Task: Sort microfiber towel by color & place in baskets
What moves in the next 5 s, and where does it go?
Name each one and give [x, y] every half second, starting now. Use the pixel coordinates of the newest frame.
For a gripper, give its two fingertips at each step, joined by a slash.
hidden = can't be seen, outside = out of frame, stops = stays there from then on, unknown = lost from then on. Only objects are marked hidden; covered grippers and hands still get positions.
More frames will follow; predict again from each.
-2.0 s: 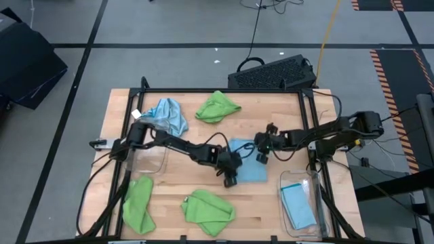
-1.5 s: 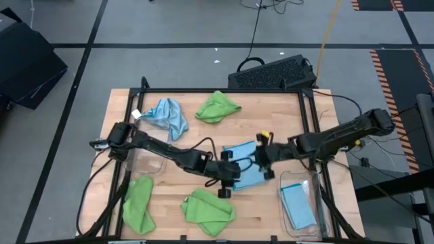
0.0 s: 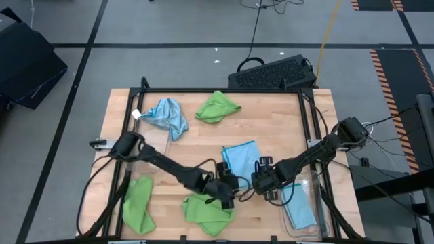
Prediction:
light blue microfiber towel: [243, 165] [243, 165] [242, 166] [240, 166] [239, 166] [238, 166] [238, 166] [238, 166] [242, 185] [241, 181] [242, 186]
robot's left gripper: [239, 178]/[241, 189] [236, 187]/[237, 199] [232, 187]/[234, 195] [224, 187]/[224, 188] [223, 184]/[224, 185] [224, 184]/[224, 185] [224, 185]/[224, 186] [223, 186]/[223, 186] [228, 205]/[228, 205] [228, 184]/[228, 184] [227, 181]/[227, 181]
robot's right gripper: [262, 183]/[261, 176] [259, 188]/[258, 181] [259, 189]/[259, 181] [257, 199]/[256, 190] [255, 191]/[254, 183] [252, 187]/[252, 185] [254, 187]/[253, 181] [258, 183]/[258, 182] [260, 203]/[259, 202] [260, 189]/[260, 188] [258, 181]/[258, 180]

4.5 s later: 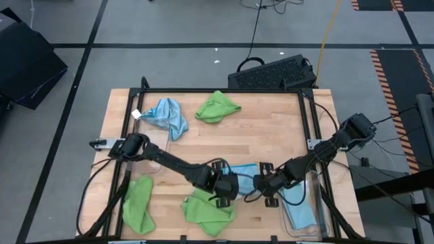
light blue microfiber towel: [241, 181] [242, 186] [244, 191] [243, 194] [241, 193] [240, 189] [240, 185] stops
robot's left gripper: [228, 184]/[228, 184] [227, 181]/[227, 181] [225, 198]/[225, 199] [224, 192]/[224, 193] [224, 186]/[224, 187] [224, 176]/[224, 179] [212, 168]/[214, 177] [207, 176]/[209, 184] [207, 177]/[210, 185] [215, 177]/[220, 180] [217, 169]/[221, 172]
robot's right gripper: [260, 189]/[260, 188] [258, 181]/[258, 180] [264, 198]/[264, 197] [262, 190]/[262, 189] [258, 183]/[258, 182] [255, 181]/[255, 175] [247, 189]/[246, 179] [238, 202]/[237, 192] [247, 190]/[246, 180] [253, 180]/[256, 171] [256, 175]/[261, 170]

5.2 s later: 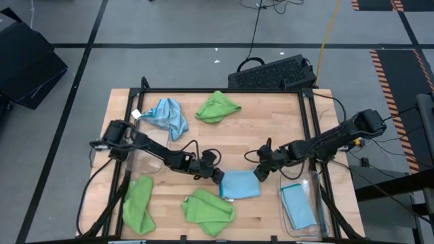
light blue microfiber towel: [240, 184] [240, 180] [241, 175] [241, 171] [238, 168] [235, 165] [233, 167] [232, 174] [231, 176] [232, 173] [232, 172]
robot's left gripper: [220, 173]/[224, 176] [223, 175]/[224, 177] [224, 176]/[224, 176] [226, 161]/[226, 161] [226, 142]/[226, 143] [223, 152]/[224, 153] [215, 185]/[215, 185] [214, 180]/[214, 180] [219, 170]/[219, 171] [218, 167]/[218, 167] [217, 163]/[219, 169]
robot's right gripper: [256, 173]/[261, 167] [255, 173]/[259, 169] [249, 176]/[249, 176] [251, 159]/[251, 159] [251, 143]/[251, 143] [248, 155]/[248, 155] [250, 185]/[250, 185] [245, 179]/[245, 179] [247, 174]/[247, 174] [245, 165]/[245, 165] [247, 170]/[249, 166]

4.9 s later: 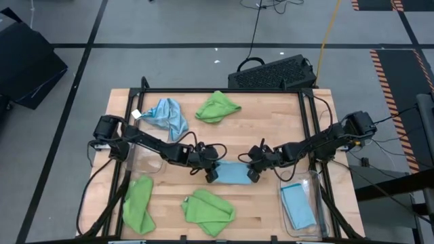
light blue microfiber towel: [233, 172] [232, 172] [232, 172] [232, 172] [231, 172] [229, 172] [235, 175] [244, 184] [249, 198] [268, 204] [291, 205]
robot's left gripper: [218, 161]/[220, 166] [214, 166]/[216, 171] [215, 160]/[218, 165] [216, 174]/[217, 178] [213, 174]/[215, 178] [212, 175]/[214, 179] [206, 160]/[208, 163] [205, 164]/[207, 167] [203, 168]/[205, 172] stops
robot's right gripper: [247, 167]/[248, 165] [243, 179]/[243, 173] [230, 187]/[229, 178] [229, 185]/[230, 178] [235, 187]/[234, 179] [236, 178]/[236, 177] [239, 183]/[239, 182] [247, 193]/[247, 193] [247, 207]/[247, 206] [271, 198]/[272, 198] [300, 200]/[300, 199]

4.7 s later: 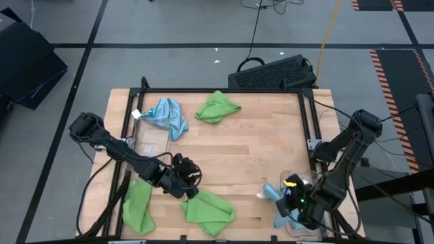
light blue microfiber towel: [280, 204] [299, 205] [300, 208] [295, 211] [297, 209] [312, 199] [321, 189] [323, 181] [329, 179] [338, 180] [342, 182]
robot's left gripper: [200, 171]/[202, 175] [205, 166]/[207, 169] [213, 161]/[215, 165] [213, 161]/[215, 165] [213, 160]/[216, 164] [214, 159]/[216, 163] [215, 160]/[218, 163] [218, 157]/[221, 159] stops
robot's right gripper: [282, 202]/[282, 202] [309, 196]/[310, 196] [303, 213]/[303, 212] [284, 212]/[284, 211] [296, 209]/[297, 209] [317, 193]/[317, 193] [333, 174]/[333, 174] [330, 169]/[330, 169] [330, 175]/[330, 175] [349, 174]/[349, 174] [343, 174]/[343, 174]

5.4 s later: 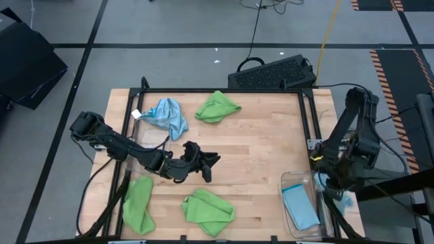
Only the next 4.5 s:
light blue microfiber towel: [334, 191] [323, 196] [305, 207] [304, 208] [303, 210] [302, 208] [301, 201] [300, 193] [299, 189] [299, 189]
clear plastic basket: [304, 205] [304, 205] [304, 205] [304, 205] [304, 205] [304, 203] [303, 196] [303, 189] [302, 184] [302, 184]
folded blue towel: [300, 207] [300, 207] [300, 207] [300, 207] [300, 207] [300, 204] [299, 198] [298, 192] [298, 188] [298, 188]
robot's left gripper: [219, 154]/[221, 157] [220, 157]/[222, 161] [220, 161]/[222, 165] [219, 163]/[221, 167] [219, 163]/[221, 166] [220, 168]/[221, 172] [220, 152]/[223, 155] [216, 142]/[218, 146] [212, 138]/[217, 144] [231, 134]/[234, 138]
robot's right gripper: [329, 192]/[329, 191] [313, 195]/[314, 195] [294, 206]/[294, 206] [293, 217]/[294, 216] [295, 218]/[298, 213] [303, 230]/[306, 226] [293, 220]/[297, 216] [299, 205]/[303, 201] [282, 190]/[284, 186] [277, 179]/[276, 171]

